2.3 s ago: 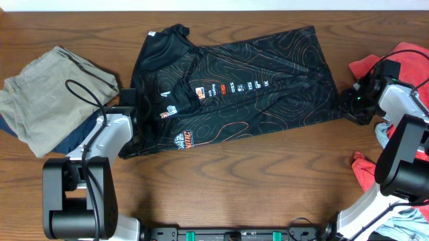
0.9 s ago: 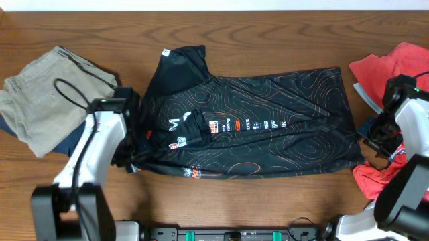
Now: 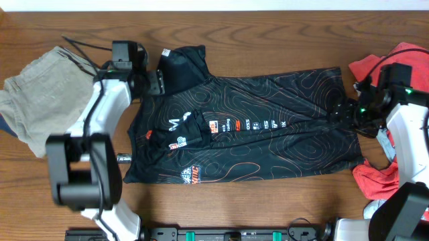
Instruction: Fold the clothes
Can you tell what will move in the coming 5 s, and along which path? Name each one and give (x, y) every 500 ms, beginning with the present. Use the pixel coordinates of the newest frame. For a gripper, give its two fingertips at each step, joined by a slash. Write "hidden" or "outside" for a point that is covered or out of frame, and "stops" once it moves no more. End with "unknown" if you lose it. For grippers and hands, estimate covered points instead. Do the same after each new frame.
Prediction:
black patterned jersey: (240, 125) (240, 125) (240, 125) (240, 125) (240, 127) (240, 127) (240, 131) (241, 145) (241, 152) stops
robot's left gripper: (142, 86)/(163, 82) (149, 73)/(168, 71) (176, 74)/(177, 74) (172, 84)/(173, 84) (169, 99)/(170, 99) (169, 102)/(169, 102) (168, 100)/(169, 100) (156, 125)/(157, 125) (155, 147)/(156, 147) (148, 161)/(158, 160) (151, 146)/(165, 144)
robot's right gripper: (327, 117)/(350, 126) (319, 117)/(343, 125) (318, 114)/(342, 122) (317, 90)/(341, 96) (317, 66)/(343, 72) (327, 68)/(331, 69) (342, 82)/(342, 82) (356, 116)/(356, 116) (360, 131)/(360, 131) (360, 136)/(373, 140) (350, 138)/(374, 148)

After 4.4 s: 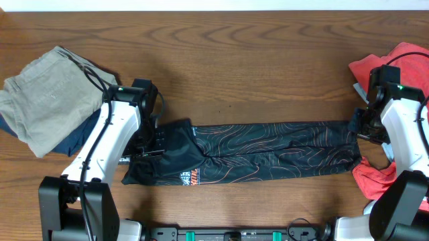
black patterned jersey: (241, 153) (241, 153) (241, 153) (241, 153) (241, 153) (241, 153) (241, 153) (246, 152) (253, 151) (259, 150) (249, 151)
robot's left gripper: (147, 161)/(158, 160) (149, 150)/(163, 148) (167, 133)/(183, 131) (175, 131)/(190, 129) (181, 149)/(181, 149) (191, 162)/(192, 162) (183, 149)/(193, 147) (164, 139)/(175, 136) (161, 140)/(172, 136) stops
robot's right gripper: (360, 136)/(371, 139) (353, 137)/(375, 146) (339, 142)/(365, 151) (339, 140)/(364, 150) (339, 140)/(364, 150) (339, 140)/(364, 150) (338, 140)/(364, 149) (336, 142)/(360, 151) (345, 145)/(345, 145) (360, 128)/(360, 128) (321, 130)/(321, 130)

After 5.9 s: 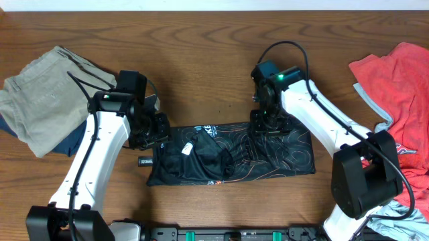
black patterned jersey: (232, 152) (232, 152) (232, 152) (232, 152) (232, 152) (232, 152) (232, 152) (232, 152) (231, 152) (226, 151) (223, 149)
robot's left gripper: (160, 142)/(171, 138) (160, 142)/(171, 138) (160, 142)/(171, 138) (160, 141)/(171, 138) (158, 142)/(173, 137) (147, 143)/(173, 136) (148, 148)/(175, 143) (147, 161)/(174, 157) (151, 161)/(166, 159) (161, 156)/(161, 156) (133, 137)/(134, 137)
robot's right gripper: (256, 137)/(271, 136) (266, 137)/(284, 135) (277, 150)/(277, 150) (269, 161)/(269, 161) (254, 158)/(257, 158) (249, 139)/(266, 134) (254, 144)/(284, 137) (256, 144)/(287, 137) (257, 143)/(289, 137) (259, 142)/(291, 137) (291, 135)/(326, 137)

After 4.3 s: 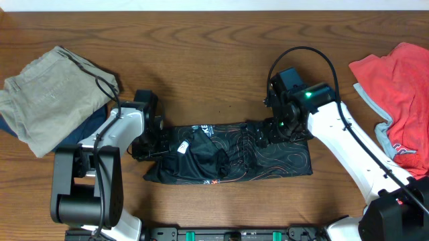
black patterned jersey: (230, 152) (221, 149) (226, 149) (231, 149) stops
robot's left gripper: (160, 158)/(161, 158) (149, 145)/(150, 144) (145, 126)/(146, 126) (225, 129)/(226, 129) (246, 134)/(247, 134) (247, 133)/(263, 137) (166, 117)/(182, 113) (147, 118)/(163, 113) stops
robot's right gripper: (258, 142)/(289, 137) (276, 140)/(310, 138) (300, 133)/(335, 137) (300, 133)/(335, 137) (300, 134)/(334, 138) (297, 132)/(331, 136) (251, 132)/(278, 124) (241, 156)/(249, 154) (270, 174)/(278, 173) (252, 144)/(266, 142) (238, 127)/(252, 123)

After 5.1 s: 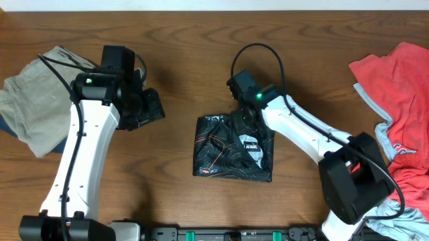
black patterned jersey: (234, 149) (240, 149) (245, 150) (248, 151) (248, 151) (248, 151) (236, 144) (205, 124) (175, 105) (89, 82) (64, 96)
robot's left gripper: (147, 118)/(163, 112) (147, 119)/(163, 113) (147, 118)/(163, 112) (146, 118)/(169, 111) (170, 116)/(197, 114) (200, 114)/(224, 117) (218, 129)/(236, 129) (227, 136)/(228, 136) (148, 85)/(149, 85) (48, 79)/(49, 78) (23, 108)/(32, 98)
robot's right gripper: (239, 127)/(251, 124) (270, 137)/(270, 137) (290, 141)/(301, 141) (293, 153)/(304, 153) (295, 148)/(306, 148) (296, 146)/(309, 147) stops

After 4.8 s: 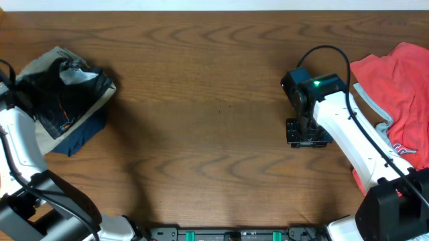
robot's left gripper: (27, 100)/(28, 99) (15, 117)/(38, 90) (64, 88)/(91, 69) (160, 107)/(190, 109) (144, 150)/(176, 149) (136, 154)/(171, 153) (115, 161)/(154, 164) (107, 178)/(147, 183) (111, 188)/(150, 192) stops
robot's right gripper: (299, 146)/(312, 146) (299, 146)/(313, 146) (276, 133)/(311, 134) (278, 118)/(309, 126) (288, 138)/(320, 146) (285, 171)/(316, 178) (297, 152)/(332, 148) (305, 162)/(342, 157) (307, 170)/(343, 167) (313, 167)/(350, 166) (307, 140)/(344, 135)

